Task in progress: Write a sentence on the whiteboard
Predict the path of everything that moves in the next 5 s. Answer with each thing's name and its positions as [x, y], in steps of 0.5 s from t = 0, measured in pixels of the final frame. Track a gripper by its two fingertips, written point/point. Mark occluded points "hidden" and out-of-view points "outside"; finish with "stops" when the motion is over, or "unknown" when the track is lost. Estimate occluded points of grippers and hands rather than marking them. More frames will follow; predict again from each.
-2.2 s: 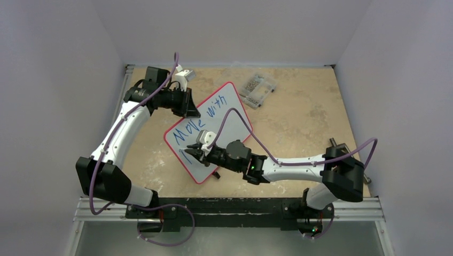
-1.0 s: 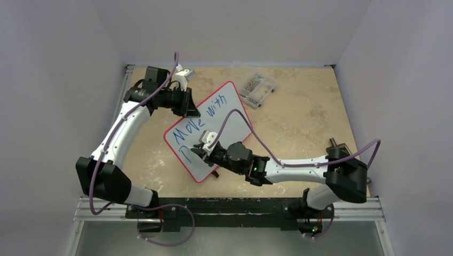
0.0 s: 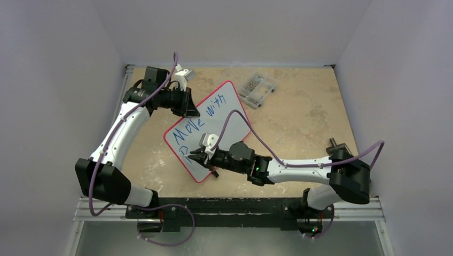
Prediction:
white marker pen: [192, 156] [194, 148] [195, 145] [195, 144] [197, 146] [199, 148] [201, 145] [202, 142] [205, 142] [204, 138] [203, 136]
robot's right gripper: [189, 154]/[190, 152] [192, 145]/[193, 143] [194, 141]/[195, 140] [193, 141]/[195, 140] [195, 143]/[196, 142] [198, 145]/[199, 144] [196, 135]/[197, 134] [200, 138]/[201, 137] [205, 141]/[207, 139] [201, 134]/[203, 132] [201, 133]/[202, 131]

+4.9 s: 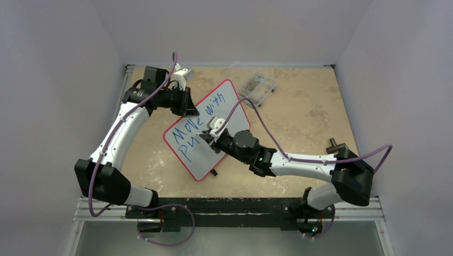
white marker pen: [202, 136] [206, 138] [206, 138] [204, 136] [205, 133] [207, 131] [207, 131] [213, 139] [213, 139] [208, 133] [208, 130]
robot's right gripper: [201, 133]/[202, 131] [204, 135]/[205, 134] [204, 135]/[206, 134] [202, 133]/[204, 131] [202, 131]/[203, 129] [206, 127]/[207, 126] [206, 129]/[207, 127] [214, 141]/[215, 140] [211, 135]/[212, 133] [205, 131]/[207, 130] [208, 127]/[209, 126]

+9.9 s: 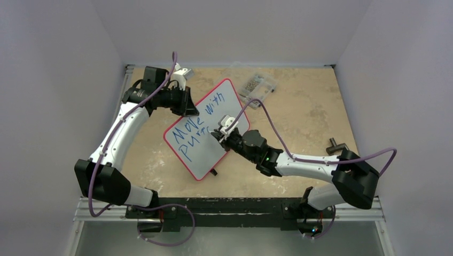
white marker pen: [214, 134] [214, 130] [214, 129] [218, 124] [217, 123] [216, 125] [218, 129] [219, 128] [218, 130] [219, 129] [221, 127]
robot's right gripper: [213, 131]/[214, 130] [212, 127]/[213, 126] [213, 125]/[214, 124] [217, 121]/[219, 120] [216, 121]/[217, 119] [214, 122]/[216, 120] [216, 126]/[217, 124] [218, 126]/[220, 124] [217, 128]/[218, 127] [217, 127]/[219, 125] [220, 124]/[221, 122]

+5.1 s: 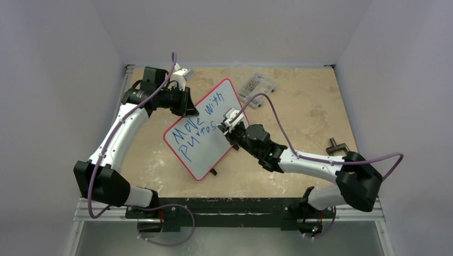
white marker pen: [221, 127] [223, 124] [222, 123] [221, 122] [222, 121] [224, 120] [226, 119] [231, 117] [237, 119] [236, 129] [219, 149]
robot's right gripper: [219, 124]/[221, 123] [222, 122]/[224, 120] [221, 117]/[223, 116] [219, 118]/[221, 116] [221, 125]/[223, 123] [222, 121]/[224, 120] [225, 118]/[226, 116] [232, 104]/[233, 103] [237, 111]/[239, 110] [234, 129]/[235, 127] [215, 148]/[216, 146]

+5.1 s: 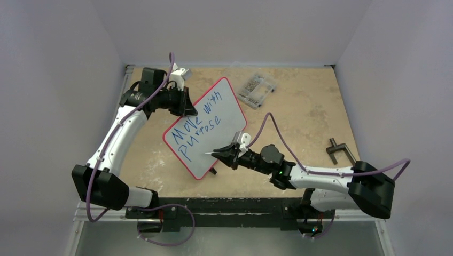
white marker pen: [214, 154] [210, 163] [207, 161] [205, 159] [209, 164] [209, 164] [206, 159] [204, 155] [207, 155] [213, 157] [215, 150]
robot's right gripper: [212, 152]/[213, 150] [207, 161]/[208, 159] [203, 157]/[204, 156] [202, 156]/[202, 155] [208, 163]/[209, 161] [204, 160]/[204, 159] [200, 154]/[200, 152] [201, 151]/[202, 149] [205, 153]/[206, 151] [211, 154]/[212, 152] [213, 146]/[214, 144]

